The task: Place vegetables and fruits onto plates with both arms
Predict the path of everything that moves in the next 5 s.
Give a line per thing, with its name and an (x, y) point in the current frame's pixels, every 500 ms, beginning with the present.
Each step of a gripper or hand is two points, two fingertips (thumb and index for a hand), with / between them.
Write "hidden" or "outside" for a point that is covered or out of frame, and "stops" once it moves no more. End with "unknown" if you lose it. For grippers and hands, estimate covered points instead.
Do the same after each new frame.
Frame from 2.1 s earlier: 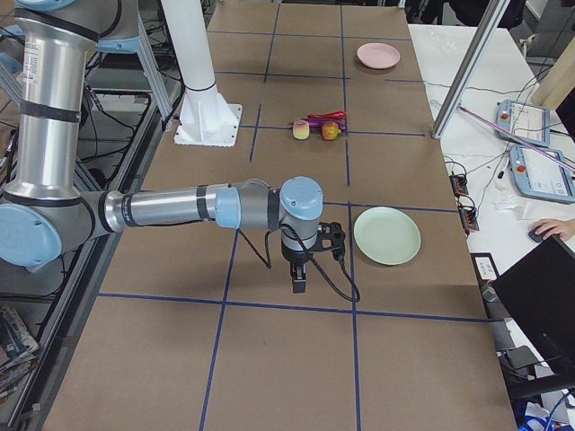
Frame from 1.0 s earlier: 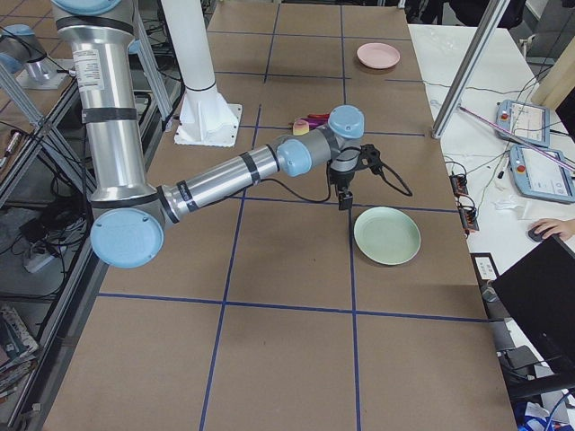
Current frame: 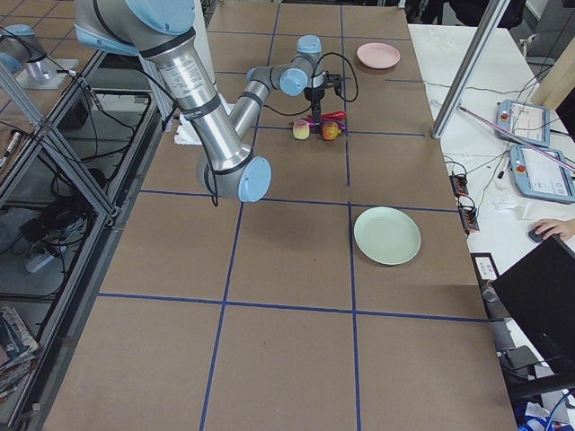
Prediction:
yellow-pink peach: (301, 129) (301, 129) (301, 129) (308, 126) (334, 139) (370, 163) (382, 207) (382, 234) (374, 239) stops
robot's left gripper: outside outside outside outside outside outside outside outside outside (332, 2)/(327, 10) (328, 44)/(324, 52)
robot's right gripper: (317, 113)/(318, 128) (309, 116)/(310, 128) (304, 124)/(305, 135) (308, 123)/(309, 133) (336, 122)/(338, 132) (371, 157)/(380, 169) (389, 209)/(400, 223) (379, 230)/(391, 244) (375, 224)/(389, 241) (386, 217)/(399, 238) (367, 227)/(378, 251)

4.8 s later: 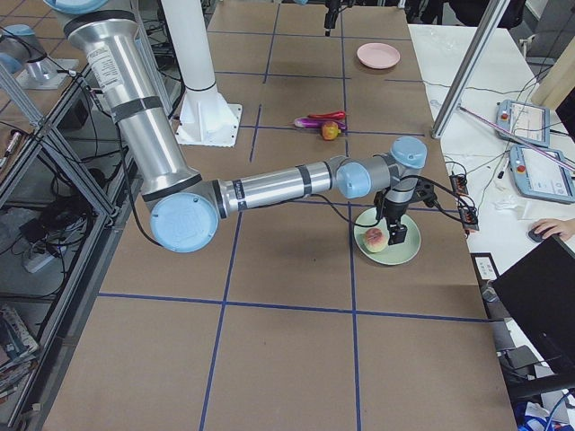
purple eggplant: (320, 124) (320, 124) (320, 124) (320, 124) (320, 124) (332, 107) (344, 91) (369, 66) (380, 54) stops
robot's left gripper: (331, 31)/(326, 38) (321, 65)/(319, 73) (314, 95)/(315, 107) (306, 111)/(308, 124) (304, 116)/(306, 128) (305, 120)/(305, 125) (320, 100)/(322, 103) (353, 69)/(355, 72) (369, 47)/(370, 51) (369, 49)/(369, 52) (367, 37)/(366, 46)
robot's right gripper: (378, 221)/(389, 244) (340, 245)/(348, 272) (321, 252)/(326, 281) (321, 250)/(326, 278) (321, 249)/(326, 277) (321, 250)/(326, 278) (321, 250)/(326, 278) (322, 248)/(327, 276) (322, 245)/(328, 273) (323, 243)/(328, 271) (324, 234)/(332, 261)

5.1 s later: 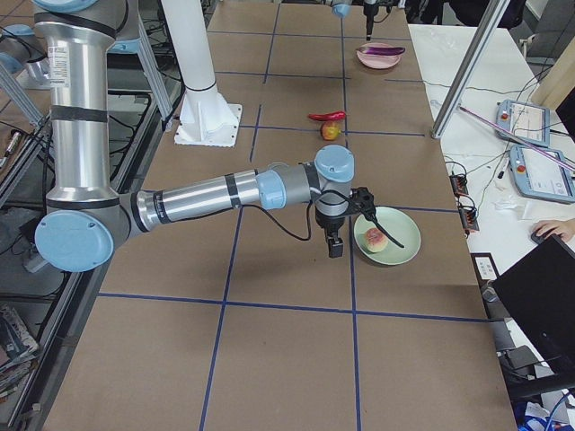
red-yellow pomegranate: (330, 130) (330, 130) (330, 130) (330, 130) (330, 130) (330, 130) (334, 130) (340, 130) (355, 145) (381, 186) (385, 213)
human hand: (544, 237)/(532, 231) (544, 237)/(532, 231) (544, 238)/(533, 231) (544, 238)/(533, 232) (544, 238)/(533, 232) (544, 238)/(533, 232) (550, 239)/(539, 232) (560, 242)/(550, 234) (562, 242)/(553, 233) (551, 239)/(540, 231) (545, 239)/(534, 233)
robot's left gripper: (367, 32)/(366, 41) (360, 17)/(359, 25) (346, 9)/(345, 18) stops
robot's right gripper: (325, 228)/(333, 254) (334, 183)/(345, 205) (332, 140)/(339, 158) (333, 116)/(337, 131) (329, 115)/(329, 128) (327, 123)/(327, 135) (329, 125)/(329, 137) (329, 127)/(331, 137) (354, 138)/(358, 148) (376, 185)/(387, 198) (379, 207)/(391, 220)

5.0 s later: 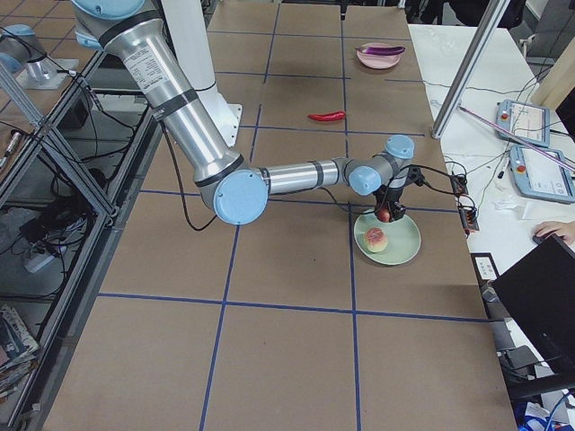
red chili pepper: (327, 116) (327, 116) (327, 116) (327, 116) (327, 116) (328, 115) (334, 109) (339, 104) (350, 90) (369, 64) (373, 60)
robot's left gripper: (343, 12)/(341, 21) (343, 14)/(341, 22) (341, 30)/(338, 38) (331, 61)/(332, 71) (325, 86)/(328, 98) (325, 102)/(330, 114) (324, 113)/(328, 122) (328, 115)/(330, 118) (350, 89)/(351, 92) (369, 62)/(370, 65) (374, 53)/(374, 58)
robot's right gripper: (379, 207)/(391, 220) (381, 201)/(395, 219) (390, 202)/(403, 224) (369, 251)/(382, 277) (323, 274)/(329, 305) (314, 270)/(318, 301) stops

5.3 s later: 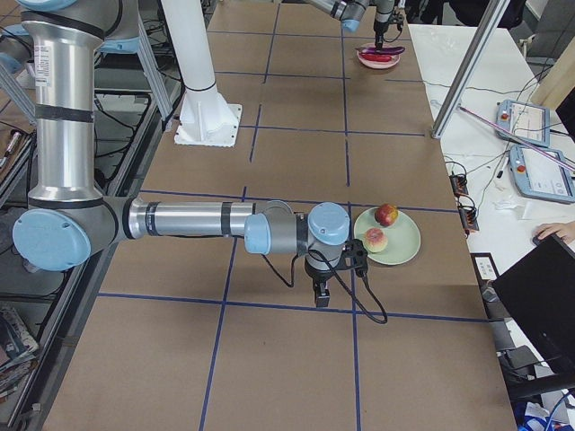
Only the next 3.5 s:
robot's left gripper: (375, 47)/(375, 54) (369, 18)/(367, 26) outside/(352, 4) outside outside stops

